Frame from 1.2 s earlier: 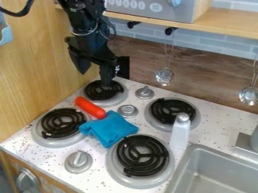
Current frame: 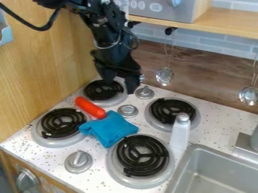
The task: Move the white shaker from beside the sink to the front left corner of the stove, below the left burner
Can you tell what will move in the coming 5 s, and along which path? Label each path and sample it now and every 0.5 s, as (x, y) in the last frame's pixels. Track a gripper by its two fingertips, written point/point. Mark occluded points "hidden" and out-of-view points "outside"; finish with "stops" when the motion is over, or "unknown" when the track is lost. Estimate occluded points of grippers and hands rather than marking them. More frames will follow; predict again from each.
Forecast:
white shaker with silver cap: (181, 132) (181, 132) (181, 132) (181, 132) (181, 132) (181, 132) (178, 132) (175, 126) (153, 117) (106, 116) (75, 131)
black robot gripper: (108, 83)/(131, 93) (134, 90)/(157, 100) (157, 101)/(180, 109) (163, 109)/(187, 116) (167, 118)/(192, 124) (168, 127)/(195, 133) (167, 131)/(188, 137) (164, 127)/(182, 132) (140, 119)/(160, 124) (90, 118)/(112, 122) (60, 135)/(82, 137)

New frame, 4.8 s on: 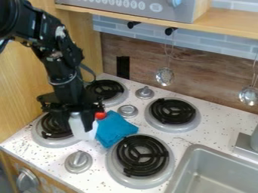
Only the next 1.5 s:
white shaker with silver cap: (81, 126) (66, 137) (51, 139) (44, 145)
black robot gripper: (66, 129)/(88, 132) (52, 142)/(73, 141) (37, 142)/(58, 141) (31, 148)/(52, 148)

